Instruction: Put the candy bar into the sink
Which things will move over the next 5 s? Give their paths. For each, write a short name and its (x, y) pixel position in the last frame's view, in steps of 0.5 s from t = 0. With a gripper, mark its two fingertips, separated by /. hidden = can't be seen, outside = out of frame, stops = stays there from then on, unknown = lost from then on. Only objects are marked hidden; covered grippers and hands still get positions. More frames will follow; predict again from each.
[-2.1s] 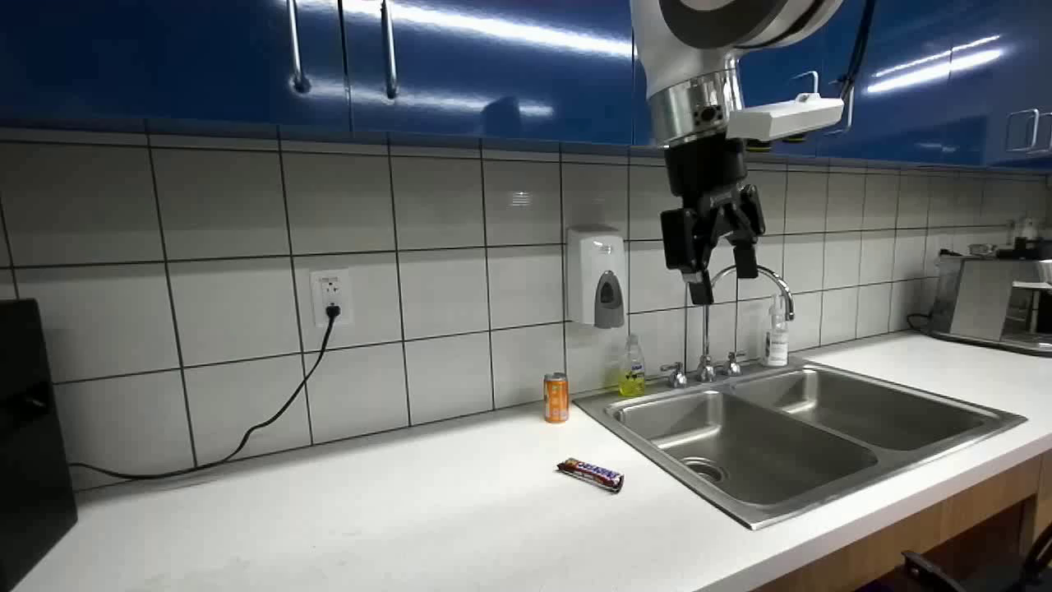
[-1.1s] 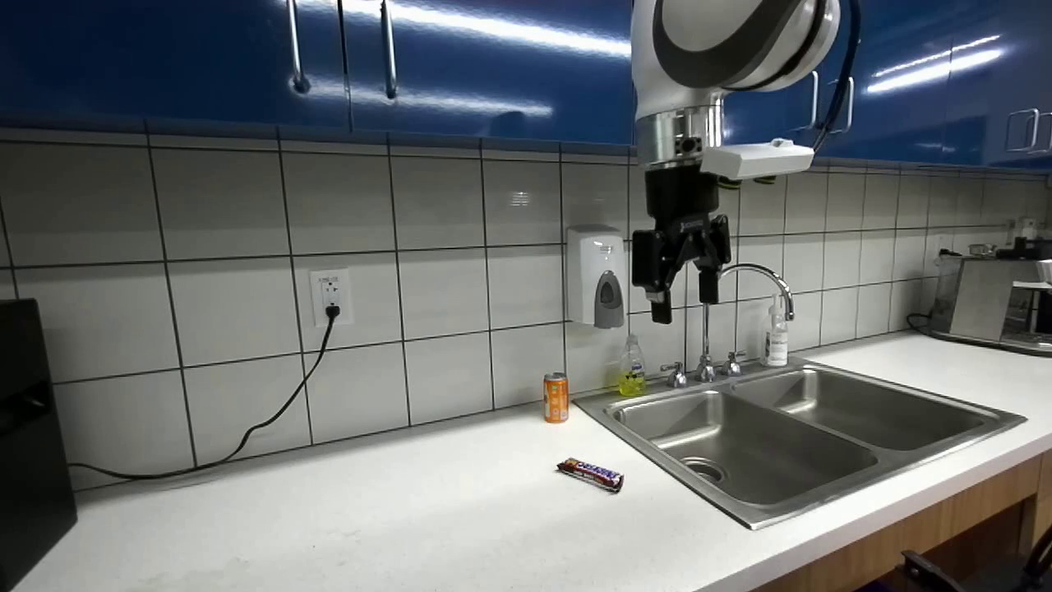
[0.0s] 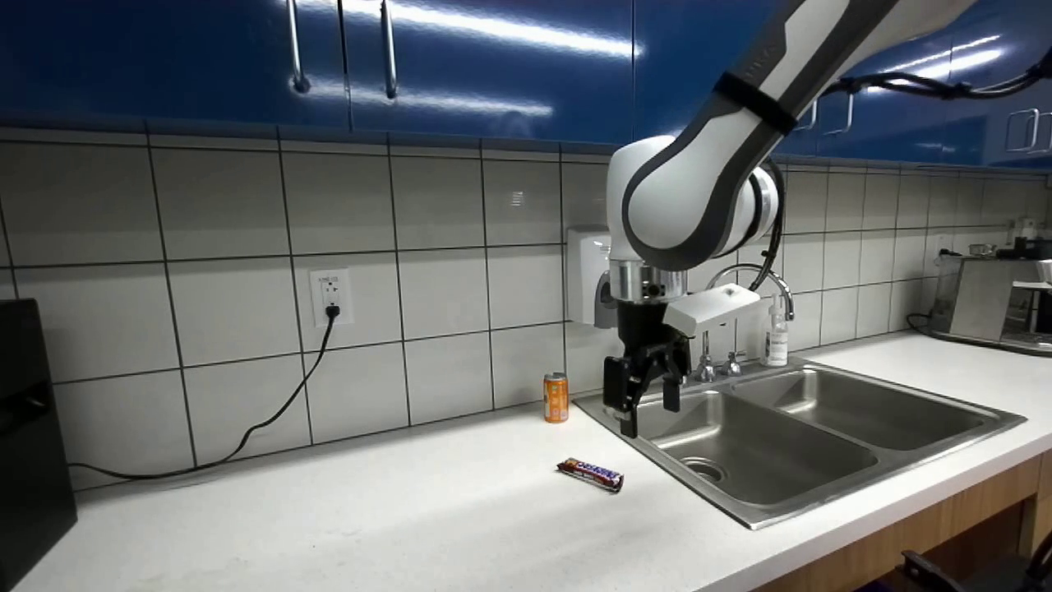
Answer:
gripper: (668, 408)/(632, 433) (637, 427)/(604, 452) (619, 439)/(586, 461) (611, 446)/(577, 466) (609, 449)/(576, 470) (607, 455)/(579, 477) stops

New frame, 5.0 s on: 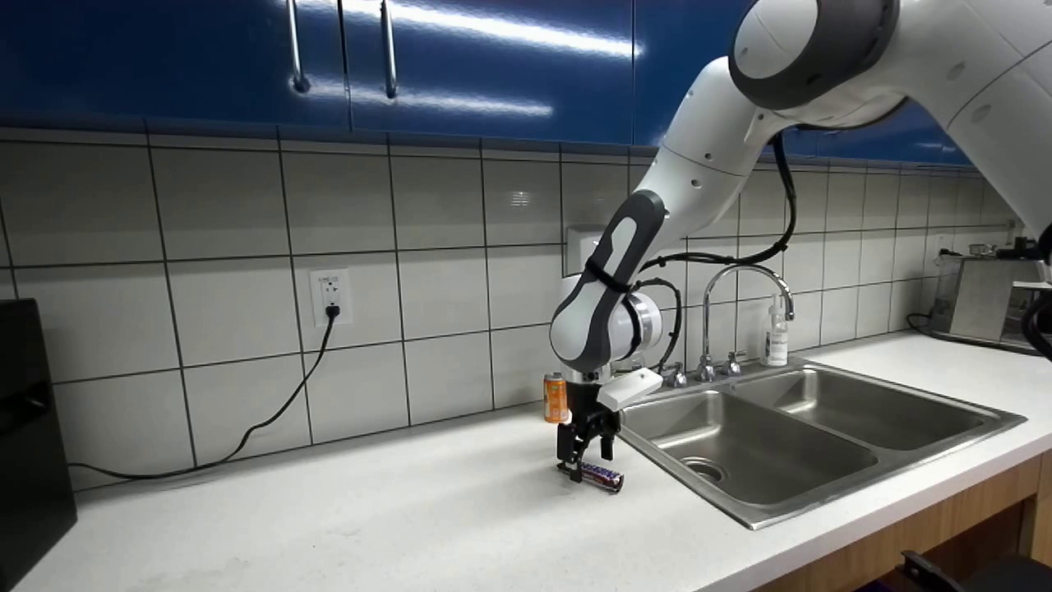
candy bar: (590, 475) (590, 475) (590, 475) (583, 466) (580, 446) (604, 428) (664, 411) (720, 417) (738, 426) (744, 451) (746, 465)
gripper: (605, 458)/(579, 480) (600, 471)/(587, 483) (596, 474)/(589, 481) (591, 468)/(583, 474) (586, 447)/(578, 452) (608, 430)/(598, 434) (668, 414)/(658, 417) (727, 420)/(716, 423) (747, 430)/(735, 433) (750, 455)/(738, 457) (751, 472)/(740, 475)

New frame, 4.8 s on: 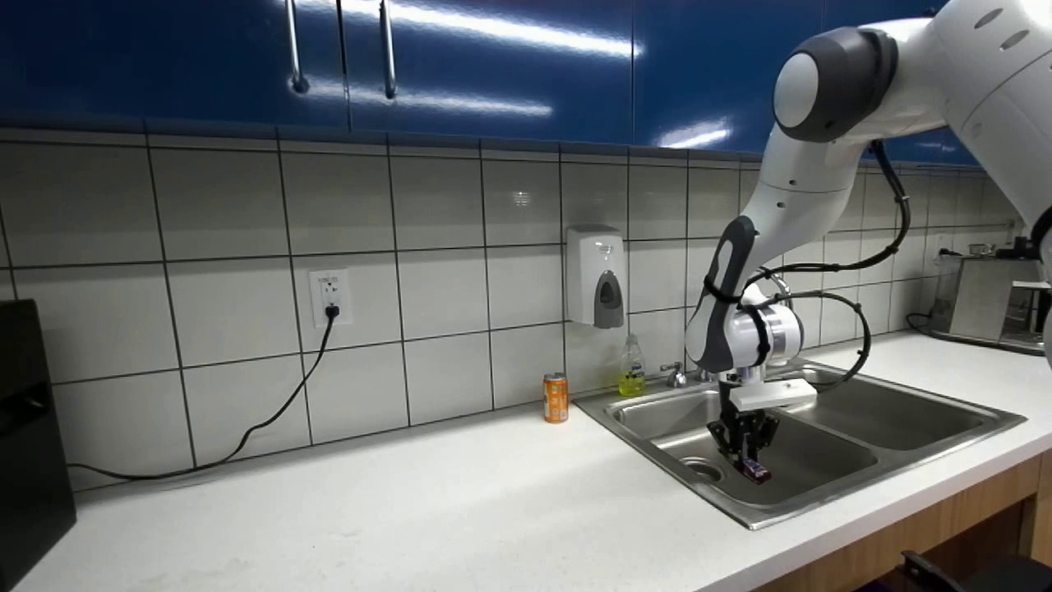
candy bar: (746, 464) (746, 466) (745, 469) (747, 478) (750, 492) (744, 495) stops
gripper: (752, 468)/(741, 470) (750, 471)/(739, 474) (750, 472)/(739, 474) (759, 484)/(748, 487) (762, 498)/(751, 501) (759, 501)/(748, 504) (763, 498)/(741, 503) (767, 485)/(729, 494) (758, 467)/(721, 477) (764, 450)/(725, 460) (792, 452)/(753, 466)

